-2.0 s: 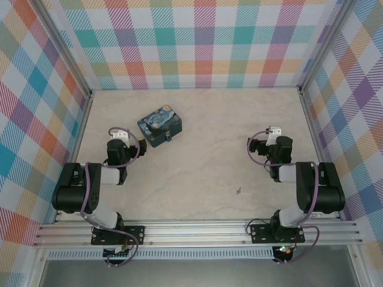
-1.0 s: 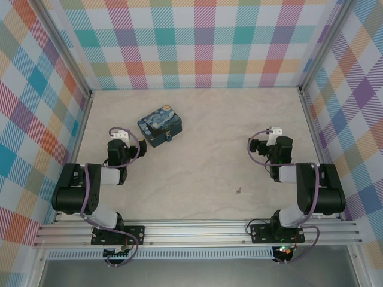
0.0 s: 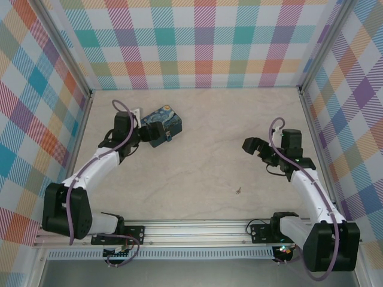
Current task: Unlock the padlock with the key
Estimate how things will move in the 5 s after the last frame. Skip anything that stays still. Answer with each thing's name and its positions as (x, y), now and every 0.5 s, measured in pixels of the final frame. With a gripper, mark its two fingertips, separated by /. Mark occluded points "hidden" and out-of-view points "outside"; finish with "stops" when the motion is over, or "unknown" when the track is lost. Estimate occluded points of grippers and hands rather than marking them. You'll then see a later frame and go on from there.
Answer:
blue Starry Night tin box: (160, 126) (160, 126) (161, 126) (165, 132) (175, 140) stops
small padlock: (169, 138) (170, 138) (170, 138) (168, 146) (170, 154) (170, 155) (170, 155) (170, 155) hidden hidden hidden
robot's left gripper: (142, 130)/(161, 127) (159, 122)/(177, 120) (172, 120)/(190, 120) (174, 130)/(192, 132) (182, 145)/(200, 148) (178, 133)/(197, 137) (173, 135)/(193, 138) (171, 133)/(191, 136) (169, 134)/(190, 137) (172, 140)/(190, 139) (184, 148)/(191, 133)
robot's right gripper: (243, 144)/(258, 152) (231, 164)/(248, 169) (230, 175)/(249, 180) (231, 179)/(250, 183) (232, 185)/(245, 188) (235, 190)/(243, 192) (237, 192)/(241, 192) (236, 192)/(239, 192) (236, 191)/(236, 191) (227, 172)/(227, 172) (216, 148)/(217, 148)

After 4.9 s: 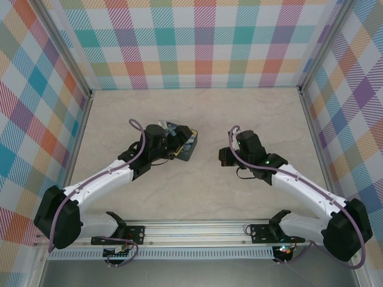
robot's left gripper: (182, 145)/(192, 133) (191, 147)/(189, 132) (192, 144)/(190, 134) (191, 141)/(190, 137) (191, 139)/(191, 139) (181, 120)/(181, 120) (189, 112)/(189, 112) stops
robot's right gripper: (219, 154)/(220, 154) (201, 131)/(201, 131) (190, 136)/(190, 136) (191, 136)/(191, 136) (194, 140)/(194, 140) (203, 138)/(210, 135) (195, 136)/(200, 131) (194, 128)/(197, 125) (192, 122)/(193, 120) stops

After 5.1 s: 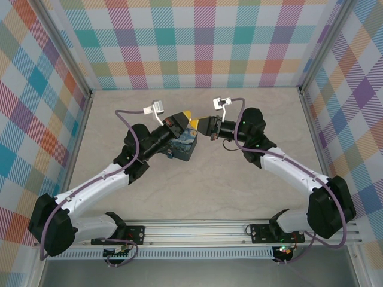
blue Starry Night tin box: (177, 141) (177, 141) (177, 141) (177, 141) (177, 141) (177, 141) (177, 141) (177, 141) (178, 141) (179, 140) (186, 145)
small padlock: (170, 155) (170, 155) hidden hidden hidden hidden hidden (170, 155) (171, 155) (172, 154) (178, 159)
small metal key: (190, 120) (195, 129) (197, 140) (195, 145) (194, 145) (194, 144) (194, 145) (194, 145) (195, 146) (196, 147) (200, 148)
robot's left gripper: (190, 113)/(190, 113) (170, 120)/(181, 121) (190, 136)/(197, 140) (195, 138)/(196, 138) (195, 137)/(195, 137) (195, 136)/(195, 136) (190, 133)/(195, 137) (144, 134)/(159, 128) (142, 145)/(159, 137) (156, 136)/(167, 131) (172, 137)/(181, 137)
robot's right gripper: (191, 122)/(192, 122) (198, 135)/(198, 135) (197, 144)/(197, 143) (195, 146)/(195, 146) (195, 146)/(195, 144) (195, 147)/(195, 145) (195, 146)/(195, 146) (195, 147)/(196, 147) (197, 150)/(197, 149) (198, 150)/(198, 150) (201, 151)/(201, 151)

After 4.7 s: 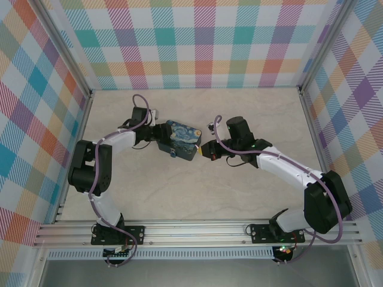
blue Starry Night tin box: (180, 140) (190, 148) (195, 153) (195, 153) (195, 153) (195, 153) (197, 152) (199, 151) stops
small padlock: (173, 154) (182, 162) (187, 166) (187, 166) hidden hidden hidden hidden hidden hidden hidden
small metal key: (197, 147) (202, 149) stops
robot's left gripper: (160, 135)/(171, 132) (178, 140)/(188, 141) (165, 138)/(183, 139) (173, 160)/(185, 163) (181, 163)/(191, 165) (183, 164)/(191, 166) (185, 163)/(192, 166) (188, 163)/(194, 165) (191, 165)/(196, 167) stops
robot's right gripper: (199, 151)/(199, 151) (204, 150)/(204, 150) (208, 156)/(208, 156) (207, 155)/(208, 155) (208, 154)/(208, 154) stops

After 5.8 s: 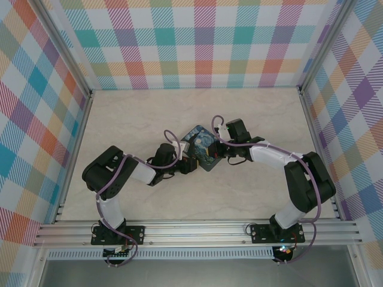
small metal key: (205, 150) hidden hidden hidden (209, 170) (209, 169) (207, 167) (206, 164) stops
robot's right gripper: (208, 152)/(208, 152) (212, 148)/(212, 148) (216, 173)/(216, 173) (211, 175)/(211, 175) (211, 172)/(211, 172) (209, 171)/(209, 171) (208, 169)/(208, 169) (208, 168)/(208, 168) (208, 166)/(208, 166) stops

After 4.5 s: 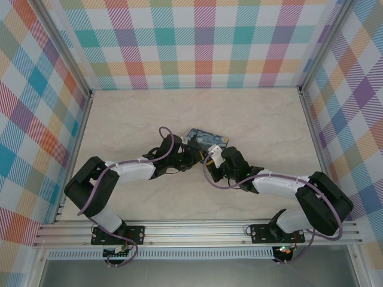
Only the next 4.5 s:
robot's left gripper: (200, 160)/(203, 159) (201, 160)/(203, 159) (200, 160)/(202, 158) (200, 159)/(202, 157) (202, 159)/(204, 157) (204, 160)/(206, 158) (204, 164)/(210, 159) (192, 159)/(200, 151) (192, 164)/(197, 157) (199, 166)/(203, 160)

